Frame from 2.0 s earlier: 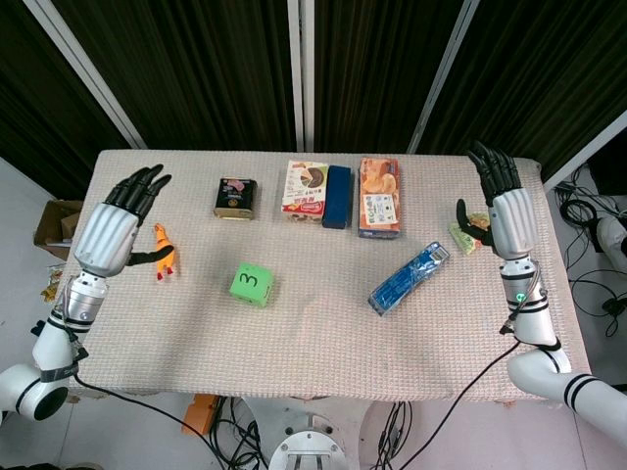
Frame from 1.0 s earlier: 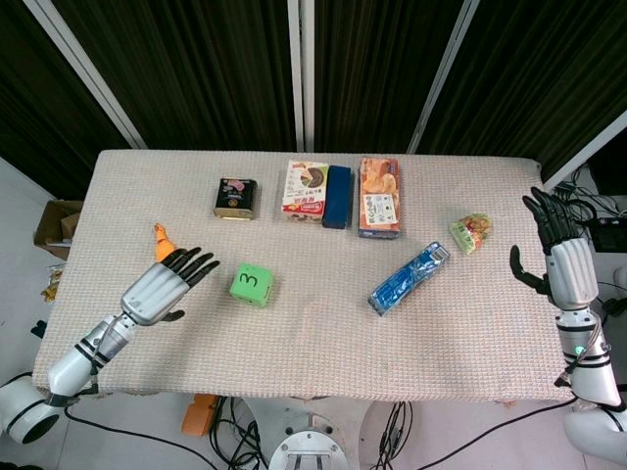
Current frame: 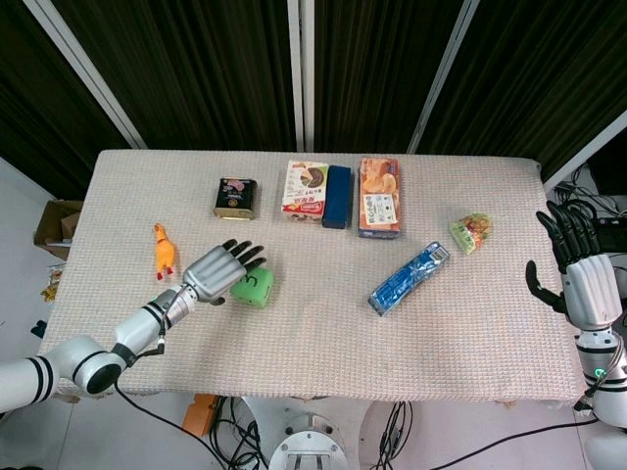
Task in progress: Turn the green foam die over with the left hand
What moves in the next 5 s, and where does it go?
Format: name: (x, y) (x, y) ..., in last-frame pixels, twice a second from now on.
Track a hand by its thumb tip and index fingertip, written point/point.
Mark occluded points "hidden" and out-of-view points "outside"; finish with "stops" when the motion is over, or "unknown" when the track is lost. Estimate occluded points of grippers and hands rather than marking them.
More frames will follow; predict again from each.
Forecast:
green foam die: (252, 285) (252, 285) (252, 287) (254, 288) (254, 288) (263, 285) (269, 289) (269, 298) (266, 302) (258, 299) (248, 299)
left hand: (224, 301)/(265, 259) (225, 300)/(265, 260) (232, 305)/(266, 267) (239, 304)/(269, 269) (245, 302)/(271, 270) (255, 301)/(275, 267) (259, 305)/(269, 266) (257, 313)/(268, 276) (255, 316)/(267, 280) (244, 312)/(258, 267) (228, 306)/(242, 256)
right hand: (530, 260)/(537, 212) (531, 261)/(537, 213) (529, 262)/(534, 214) (532, 261)/(538, 213) (532, 261)/(538, 214) (533, 261)/(538, 214) (524, 265)/(529, 218) (520, 267)/(523, 221) (516, 268)/(519, 222) (517, 268)/(520, 222) (522, 267)/(527, 221)

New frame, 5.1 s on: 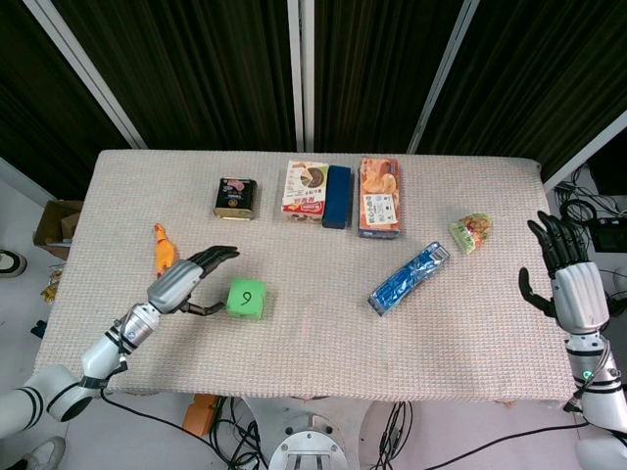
green foam die: (246, 299) (245, 299) (245, 299) (245, 299) (245, 299) (246, 298) (256, 298) (282, 294) (273, 283) (270, 286) (263, 289)
left hand: (224, 305)/(239, 254) (214, 318)/(244, 267) (233, 320)/(269, 276) (239, 321)/(273, 276) (242, 320)/(271, 279) (242, 317)/(266, 281) (253, 314)/(272, 279) (276, 311)/(289, 272) (266, 299)/(275, 259) (262, 303)/(270, 260) (252, 303)/(259, 254)
right hand: (523, 267)/(528, 221) (528, 267)/(534, 221) (536, 267)/(545, 220) (541, 267)/(548, 219) (537, 267)/(542, 220) (534, 269)/(537, 222) (532, 271)/(536, 224) (525, 274)/(527, 228) (521, 275)/(521, 230) stops

